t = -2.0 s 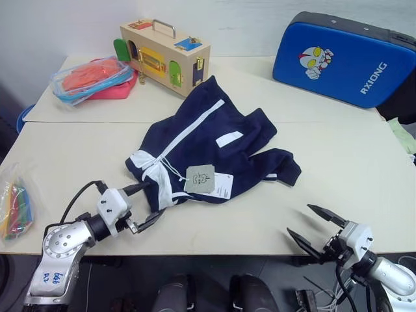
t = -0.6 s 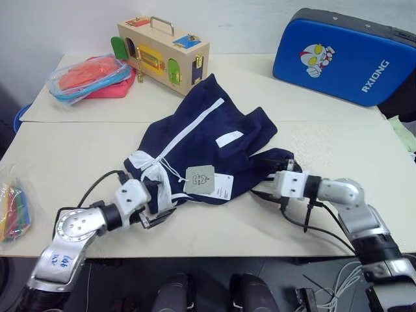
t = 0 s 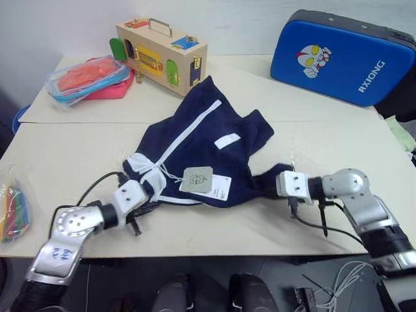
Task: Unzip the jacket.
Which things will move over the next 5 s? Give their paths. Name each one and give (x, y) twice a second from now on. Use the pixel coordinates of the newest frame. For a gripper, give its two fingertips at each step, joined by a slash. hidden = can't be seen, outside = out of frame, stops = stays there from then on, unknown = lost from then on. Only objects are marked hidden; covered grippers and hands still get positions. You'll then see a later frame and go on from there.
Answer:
navy zip jacket: (203, 151) (189, 194) (186, 196) (192, 195) (198, 196) (213, 208) (214, 210) (213, 209) (214, 206) (212, 202) (212, 201)
paper tags on zipper pull: (205, 183) (187, 223) (185, 227) (190, 228) (193, 229) (188, 246) (184, 251) (183, 251) (183, 243) (178, 231) (177, 228)
left gripper: (157, 199)/(161, 203) (124, 229)/(125, 236) (130, 221)/(132, 251) (140, 219)/(141, 244) (141, 220)/(140, 231) (139, 221)/(137, 233) (123, 214)/(127, 241) (123, 160)/(139, 176) (142, 161)/(147, 167) (147, 160)/(150, 164) (128, 171)/(136, 196)
right gripper: (255, 181)/(254, 187) (250, 250)/(252, 257) (281, 187)/(291, 218) (264, 174)/(263, 194) (285, 210)/(286, 214) (303, 270)/(306, 279) (305, 212)/(310, 233) (277, 151)/(271, 169) (271, 151)/(270, 156) (284, 155)/(282, 162) (275, 166)/(277, 188)

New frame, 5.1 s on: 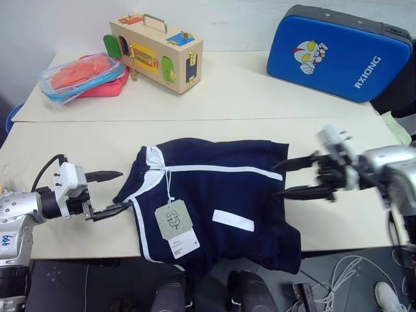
paper tags on zipper pull: (177, 228) (178, 228) (175, 231) (183, 223) (194, 210) (203, 201) (229, 183) (264, 170) (301, 167) (342, 157) (354, 152)
left gripper: (124, 174)/(132, 204) (139, 190)/(146, 222) (140, 194)/(147, 227) (148, 179)/(155, 209) (161, 157)/(167, 184) (168, 158)/(172, 184) (168, 161)/(173, 185) (169, 162)/(174, 186) (168, 164)/(173, 189) (167, 166)/(172, 190) (164, 168)/(170, 192)
right gripper: (272, 168)/(275, 194) (198, 200)/(194, 226) (175, 225)/(174, 231) (182, 221)/(181, 224) (195, 209)/(195, 211) (204, 198)/(204, 200) (229, 180)/(229, 183) (263, 167)/(263, 170) (300, 164)/(300, 167) (341, 154)/(341, 157) (356, 150)/(354, 154)

